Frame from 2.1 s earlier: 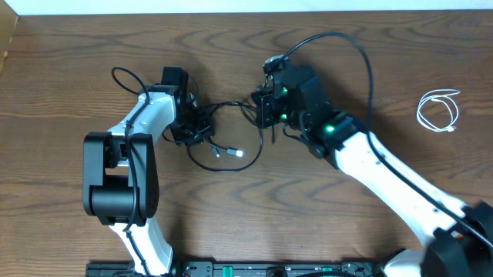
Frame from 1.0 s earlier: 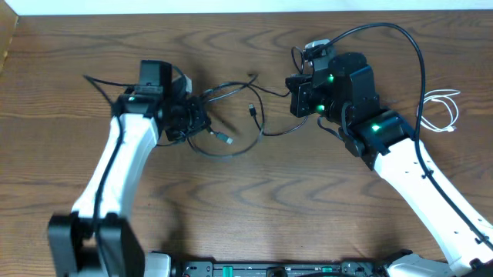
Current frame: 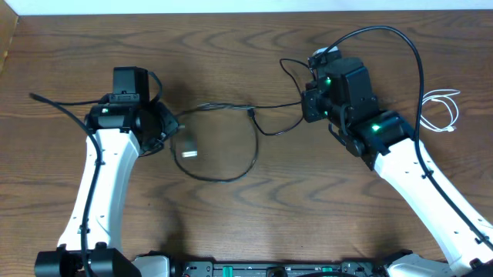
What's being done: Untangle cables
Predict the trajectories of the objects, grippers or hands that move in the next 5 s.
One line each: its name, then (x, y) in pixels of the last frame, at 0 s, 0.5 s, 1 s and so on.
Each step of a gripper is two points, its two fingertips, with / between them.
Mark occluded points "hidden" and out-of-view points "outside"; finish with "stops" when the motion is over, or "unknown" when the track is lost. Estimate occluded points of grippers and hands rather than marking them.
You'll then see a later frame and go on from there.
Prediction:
black cable with dark plugs: (283, 104) (299, 112) (297, 104) (295, 100) (294, 96) (295, 96) (302, 98) (320, 107) (332, 111) stops
black cable with silver USB plug: (214, 138) (258, 127) (254, 131) (250, 139) (246, 145) (243, 147) (217, 149) (198, 150) stops
robot's left gripper: (161, 134)/(172, 127) (158, 137)/(175, 124) (183, 135)/(200, 124) (234, 127)/(252, 121) (264, 141)/(282, 139) (275, 148)/(292, 146) (255, 150)/(256, 149) (231, 147)/(233, 147) (234, 148)/(236, 147) stops
robot's right gripper: (309, 87)/(309, 87) (310, 86)/(310, 86) (271, 72)/(271, 72) (276, 66)/(276, 66) (277, 64)/(277, 64) (279, 62)/(279, 62) (298, 63)/(298, 63) (332, 62)/(332, 62) (379, 91)/(382, 92) (356, 94)/(390, 110) (337, 105)/(337, 105)

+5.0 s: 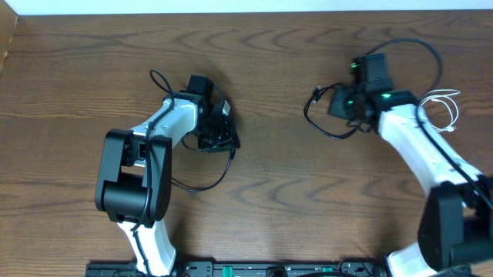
black cable with dark plugs: (335, 110) (342, 109) (366, 104) (382, 99) stops
robot's left gripper: (235, 148)/(239, 146) (234, 147)/(241, 145) (227, 145)/(255, 137) (227, 145)/(255, 137) (227, 145)/(255, 137) (227, 145)/(255, 137) (227, 145)/(255, 137) (227, 145)/(255, 137) (227, 146)/(254, 137) (226, 148)/(254, 139) (225, 150)/(253, 141)
robot's right gripper: (337, 105)/(337, 105) (305, 120)/(305, 120) (333, 117)/(333, 117) (367, 121)/(367, 121) (331, 109)/(333, 108) (269, 126)/(299, 115) (259, 127)/(290, 114) stops

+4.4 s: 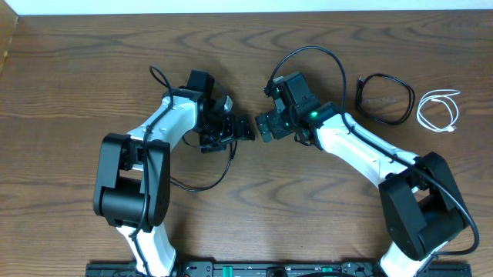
black cable with silver USB plug: (199, 150) (199, 150) (199, 150) (199, 150) (199, 150) (183, 148) (188, 146) (204, 127) (211, 135) (216, 142) (216, 142)
robot's left gripper: (226, 148)/(254, 139) (225, 150)/(253, 141) (225, 150)/(253, 141) (226, 145)/(254, 137) (230, 143)/(234, 141) (213, 137)/(215, 137) (220, 136)/(221, 136) (224, 118)/(225, 118) (227, 115)/(228, 115) (210, 125)/(222, 124) (245, 152)/(257, 152)
robot's right gripper: (259, 125)/(289, 112) (258, 124)/(289, 111) (258, 125)/(289, 112) (258, 125)/(289, 112) (260, 123)/(285, 113) (265, 118)/(269, 116) (241, 119)/(256, 112) (237, 119)/(250, 110) (246, 113)/(256, 108) (258, 117)/(273, 112) (294, 102)/(311, 103)

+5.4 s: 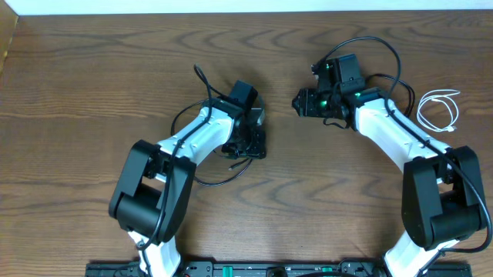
black cable with silver USB plug: (216, 142) (208, 143) (205, 138) (200, 137) (205, 134) (218, 128) (234, 115) (235, 113) (232, 115) (228, 119) (226, 119)
robot's left gripper: (251, 154)/(265, 156) (252, 162)/(253, 162) (234, 135)/(235, 135) (226, 129)/(227, 129) (231, 128)/(232, 128) (238, 130)/(239, 130) (223, 126)/(224, 125) (218, 125)/(219, 125) (228, 121)/(229, 120) (235, 111)/(236, 110) (237, 112)/(238, 112)
robot's right gripper: (294, 103)/(310, 105) (290, 106)/(304, 107) (275, 113)/(288, 112) (253, 124)/(261, 118) (238, 137)/(246, 128) (258, 116)/(258, 116) (291, 103)/(291, 103) (292, 99)/(292, 99) (277, 120)/(277, 120) (251, 140)/(253, 141) (246, 145)/(261, 146)

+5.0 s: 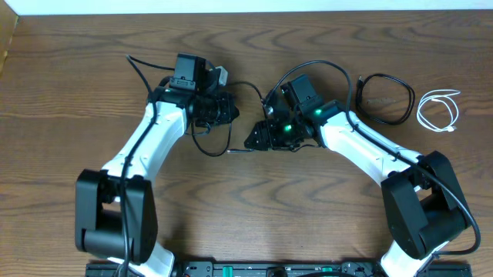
black cable with silver USB plug: (226, 119) (228, 123) (230, 125) (237, 125) (236, 127) (252, 124) (256, 123) (256, 123) (257, 122) (260, 120) (262, 102)
robot's left gripper: (237, 112)/(238, 112) (244, 111)/(258, 110) (250, 130)/(267, 131) (271, 136)/(279, 138) (273, 140)/(274, 140) (274, 132)/(275, 132) (273, 135)/(274, 136) (272, 132)/(273, 133) (272, 132)/(273, 133) (262, 126)/(277, 139) (215, 118)/(244, 123)
robot's right gripper: (246, 145)/(261, 146) (266, 130)/(283, 133) (301, 114)/(324, 121) (307, 113)/(332, 120) (306, 113)/(331, 120) (296, 98)/(314, 107) (289, 100)/(300, 113) (273, 110)/(286, 125) (269, 117)/(271, 119) (276, 116)/(276, 116) (284, 112)/(284, 112)

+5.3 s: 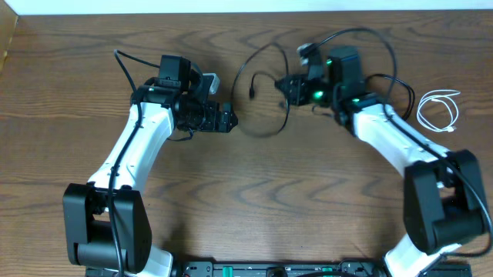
black cable with silver USB plug: (263, 88) (318, 70) (383, 68) (412, 89) (409, 110) (401, 130) (399, 134) stops
robot's right gripper: (278, 81)/(278, 81) (327, 61)/(327, 61) (389, 59)/(389, 59) (428, 74)/(428, 74) (426, 110)/(426, 110) (434, 111)/(454, 141) (440, 124)/(472, 149) (387, 90)/(419, 105) (334, 96)/(365, 98) (326, 99)/(357, 99) (326, 99)/(357, 99)

